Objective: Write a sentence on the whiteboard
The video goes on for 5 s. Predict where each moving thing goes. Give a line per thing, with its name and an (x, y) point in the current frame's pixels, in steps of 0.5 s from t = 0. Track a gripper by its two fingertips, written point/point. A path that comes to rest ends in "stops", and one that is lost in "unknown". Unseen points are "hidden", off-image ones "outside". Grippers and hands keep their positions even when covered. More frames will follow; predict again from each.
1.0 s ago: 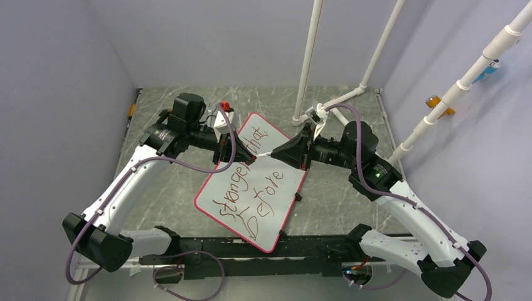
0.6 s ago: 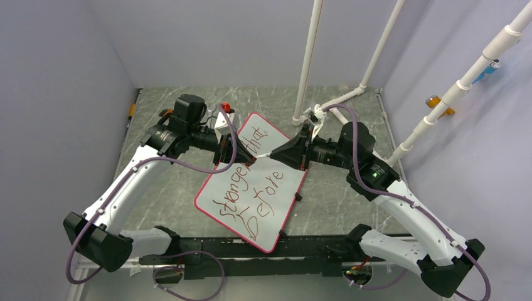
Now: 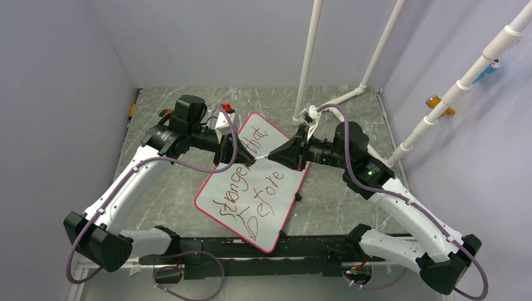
white marker pen: (271, 155) (269, 154) (266, 156) (265, 158) (262, 162) (260, 166) (259, 169) (258, 172) (272, 171) (302, 157) (328, 158)
red marker cap: (251, 160) (251, 162) (249, 166) (247, 170) (246, 174) (244, 177) (244, 180) (244, 184) (259, 181) (289, 162) (316, 155)
robot's left gripper: (253, 161)/(253, 161) (253, 161)/(253, 161) (250, 165)/(250, 165) (250, 169)/(250, 169) (248, 172)/(248, 172) (247, 174)/(247, 174) (246, 178)/(246, 178) (248, 163)/(247, 175) (248, 148)/(245, 176) (237, 133)/(244, 158) (212, 116)/(232, 132)
robot's right gripper: (269, 155)/(270, 154) (264, 155)/(265, 153) (257, 160)/(258, 157) (253, 162)/(253, 160) (249, 167)/(250, 165) (248, 169)/(248, 167) (246, 173)/(246, 170) (248, 175)/(248, 172) (262, 175)/(263, 172) (294, 152)/(296, 151) (324, 149)/(326, 150)

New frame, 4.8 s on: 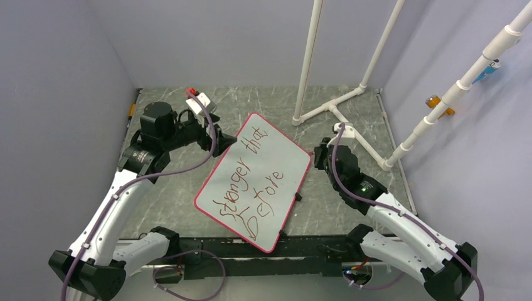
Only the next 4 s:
white marker pen: (325, 155) (336, 165) (329, 175) (322, 186) stops
red marker cap: (312, 153) (324, 160) (317, 169) (309, 178) stops
robot's left gripper: (220, 119)/(236, 138) (194, 112)/(218, 124) (189, 111)/(214, 122) stops
robot's right gripper: (316, 147)/(319, 148) (330, 156)/(333, 157) (329, 158)/(333, 160) (325, 156)/(344, 165) (313, 144)/(334, 146) (309, 154)/(327, 149) (319, 168)/(337, 165) stops

